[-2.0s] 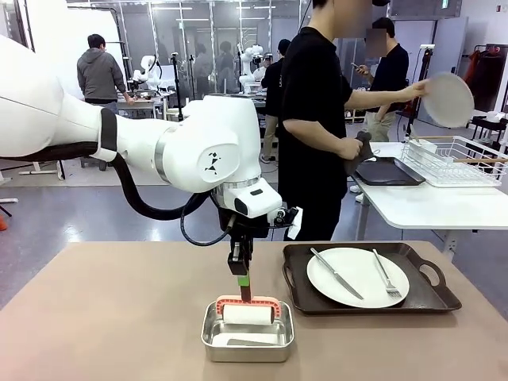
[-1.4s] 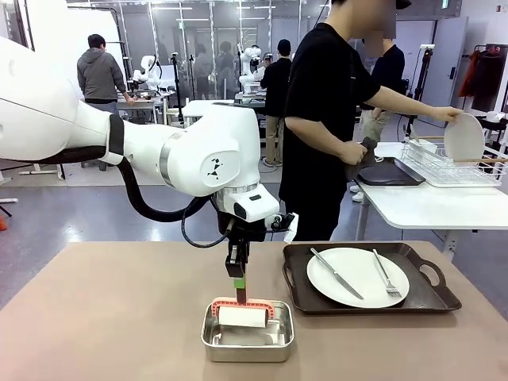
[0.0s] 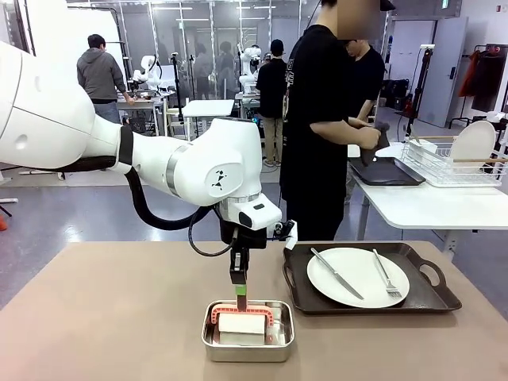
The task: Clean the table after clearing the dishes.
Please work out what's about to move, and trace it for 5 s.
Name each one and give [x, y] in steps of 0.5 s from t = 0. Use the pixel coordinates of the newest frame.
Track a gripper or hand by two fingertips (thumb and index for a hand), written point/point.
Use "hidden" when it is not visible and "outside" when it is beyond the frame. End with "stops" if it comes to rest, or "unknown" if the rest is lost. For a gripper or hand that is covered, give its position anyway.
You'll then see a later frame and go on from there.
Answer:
gray cloth: [374, 143] [362, 138] [360, 144] [360, 152] stops
hand on the left: [379, 133]/[377, 141] [358, 129]/[354, 141] [342, 156]/[337, 167] [328, 191]/[321, 201] [340, 183]/[335, 191] [324, 190]/[317, 200] [302, 198]/[295, 207] [259, 211]/[255, 219] [217, 224]/[214, 232] [225, 228]/[223, 237] [217, 231]/[215, 239]
hand on the right: [371, 126]/[376, 129] [353, 125]/[359, 129] [350, 131]/[356, 131] [350, 139]/[356, 135] outside outside [317, 187]/[318, 194] [310, 205]/[312, 213] [304, 223]/[306, 232] [308, 232]/[312, 240] [298, 234]/[302, 241]
robot's left gripper: [242, 294]/[243, 288] [243, 293]/[244, 288] [242, 298]/[245, 282] [245, 297]/[248, 276] [240, 283]/[245, 257] [239, 281]/[244, 254] [239, 281]/[244, 255] [239, 281]/[244, 255] [237, 259]/[239, 237] [177, 188]/[173, 185] [74, 176]/[77, 191]

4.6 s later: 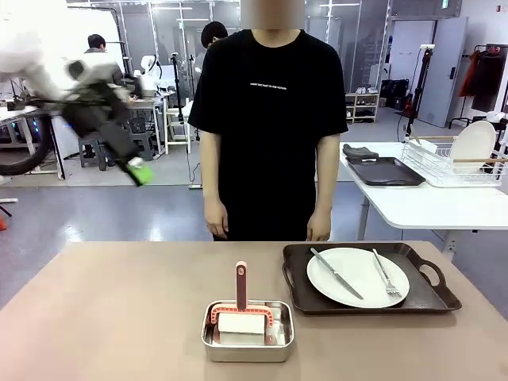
dark serving tray: [368, 278] [368, 278] [368, 278] [368, 278] [368, 278] [368, 278] [368, 278] [368, 278] [368, 278] [368, 278] [357, 270]
white plate: [358, 277] [358, 277] [358, 277] [358, 277] [358, 277] [358, 277] [358, 277] [358, 277] [358, 277] [358, 277] [350, 268]
silver fork: [386, 274] [386, 274] [386, 274] [386, 274] [386, 274] [386, 274] [386, 274] [386, 274] [386, 274] [386, 274] [376, 263]
hand on the left: [227, 229]/[225, 238] [215, 232]/[212, 240] [203, 234]/[199, 241] [198, 235]/[195, 242] [199, 235]/[196, 242] [200, 234]/[197, 241] [202, 234]/[198, 241] [203, 234]/[200, 241] [209, 233]/[205, 242] [266, 237]/[262, 250] [278, 243]/[273, 255]
hand on the right: [309, 234]/[313, 241] [295, 234]/[299, 241] [282, 234]/[286, 241] [277, 234]/[281, 241] [279, 234]/[283, 241] [280, 233]/[284, 241] [281, 233]/[285, 241] [283, 233]/[287, 241] [289, 234]/[293, 242] [380, 239]/[392, 245] [383, 235]/[397, 239]
robot's left gripper: [156, 182]/[153, 184] [53, 179]/[57, 196] outside outside stops

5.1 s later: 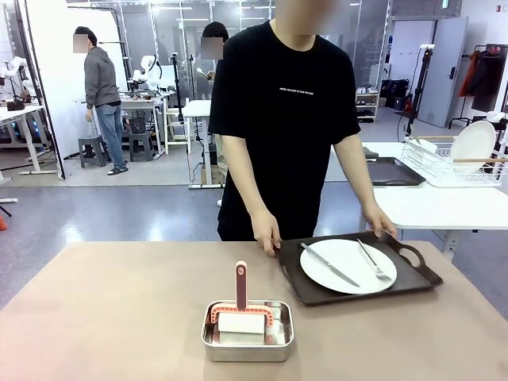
dark serving tray: [355, 268] [334, 239] [331, 215] [353, 195] [375, 176] [384, 168] stops
white plate: [348, 266] [332, 237] [330, 212] [350, 193] [371, 174] [380, 166] [382, 167] stops
silver knife: [330, 265] [318, 239] [321, 215] [345, 196] [369, 176] hidden hidden hidden hidden hidden [385, 171]
silver fork: [373, 260] [349, 230] [342, 205] [358, 188] [374, 170] hidden hidden hidden hidden hidden [384, 164]
hand on the left: [279, 244]/[273, 256] [270, 227]/[269, 238] [280, 210]/[281, 221] [318, 195]/[317, 204] [357, 181]/[352, 186] [373, 175]/[368, 180] [375, 176]/[369, 182] [376, 177]/[371, 184] [351, 191]/[344, 198] [336, 199]/[329, 206] outside
hand on the right: [379, 234]/[394, 237] [344, 208]/[355, 210] [326, 186]/[334, 187] [333, 170]/[341, 172] [340, 155]/[347, 157] outside outside outside outside outside outside
robot's right gripper: outside outside outside outside outside [498, 211]/[492, 184] [424, 203]/[416, 198] [362, 219]/[360, 238] [359, 222]/[356, 242] [359, 222]/[357, 242] [306, 223]/[310, 248]

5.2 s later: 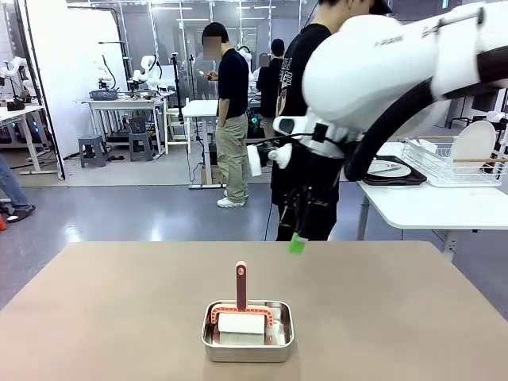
pink lint roller: [241, 308] [241, 308] [241, 308] [241, 308] [241, 308] [241, 308] [241, 308] [241, 308] [241, 302] [244, 275] [288, 257]
gray cloth: hidden [389, 143] hidden hidden hidden hidden hidden hidden hidden [369, 144] [375, 147]
hand on the left: outside [386, 146]/[384, 152] [379, 167]/[383, 171] outside outside outside outside outside outside [377, 140]/[373, 148] [381, 143]/[377, 153]
robot's right gripper: [286, 226]/[292, 251] [263, 232]/[268, 258] [253, 248]/[253, 275] [247, 264]/[245, 293] [244, 272]/[241, 301] [244, 275]/[240, 302] [244, 282]/[242, 296] [243, 288]/[242, 290] [243, 287]/[242, 287] [248, 250]/[247, 256] [274, 231]/[272, 236]

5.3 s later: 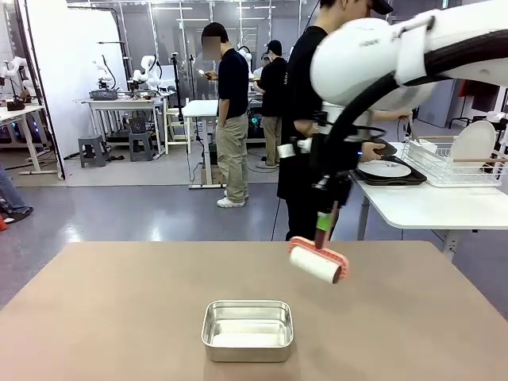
pink lint roller: [320, 248] [332, 254] [328, 253] [324, 253] [320, 261] [321, 273] [320, 276] [325, 276] [339, 276] [352, 275] [365, 274]
silver fork: [384, 164] [384, 164] [384, 164] hidden hidden hidden [372, 126] [376, 128] [390, 131] [404, 134] [416, 136]
gray cloth: [380, 149] [379, 148] [376, 148] hidden [376, 144] [385, 138] [371, 134] [368, 138] [369, 140] [370, 143] [371, 144]
hand on the left: [384, 146]/[380, 157] outside outside outside [389, 133]/[387, 142] [397, 132]/[397, 141] [381, 128]/[382, 137] [381, 131]/[378, 140] [380, 134]/[378, 144] [379, 137]/[378, 147] [378, 139]/[379, 150]
hand on the right: [407, 117]/[412, 115] outside outside outside outside outside [360, 120]/[364, 124] [370, 121]/[373, 125] [387, 123]/[391, 126] [404, 125]/[409, 128] [414, 128]/[420, 130]
robot's right gripper: [323, 225]/[318, 227] [344, 232]/[338, 234] [342, 232]/[335, 233] [341, 234]/[334, 231] [338, 250]/[332, 244] [340, 264]/[335, 259] [340, 266]/[335, 260] [339, 268]/[335, 263] [347, 268]/[342, 263] [365, 266]/[359, 261] [386, 260]/[378, 257]

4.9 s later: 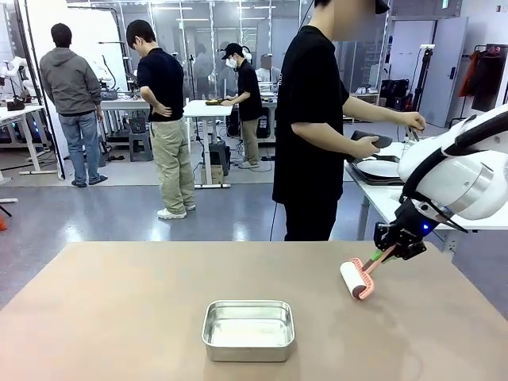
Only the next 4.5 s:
pink lint roller: [364, 275] [369, 273] [374, 272] [380, 271] [390, 270] [419, 269] [451, 268] [462, 262] [468, 234] [470, 216]
white plate: [383, 168] [383, 163] [383, 158] [383, 153] [383, 149] [385, 146] [379, 143] stops
silver fork: [415, 136] [418, 138] [421, 141] [423, 144] stops
gray cloth: [371, 144] [371, 144] [372, 144] [373, 144] [377, 145] [389, 148] [374, 139] [378, 140] [383, 140] [385, 145]
hand on the left: [378, 139]/[379, 150] [378, 138]/[379, 148] [377, 138]/[379, 146] [377, 138]/[380, 144] [382, 139]/[386, 144] [394, 143]/[402, 148] [375, 132]/[379, 138] [382, 134]/[388, 139] [385, 134]/[392, 139] [387, 139]/[394, 144]
hand on the right: [418, 127]/[423, 129] [401, 131]/[406, 134] [384, 135]/[389, 139] [367, 139]/[372, 144] [353, 142]/[358, 148] outside outside outside outside outside
robot's right gripper: [381, 261]/[375, 258] [399, 257]/[391, 254] [399, 257]/[391, 254] [399, 257]/[391, 254] [400, 252]/[392, 251] [431, 250]/[422, 250] [463, 248]/[454, 248] [469, 246]/[460, 247] [478, 211]/[469, 211] [480, 194]/[470, 194]

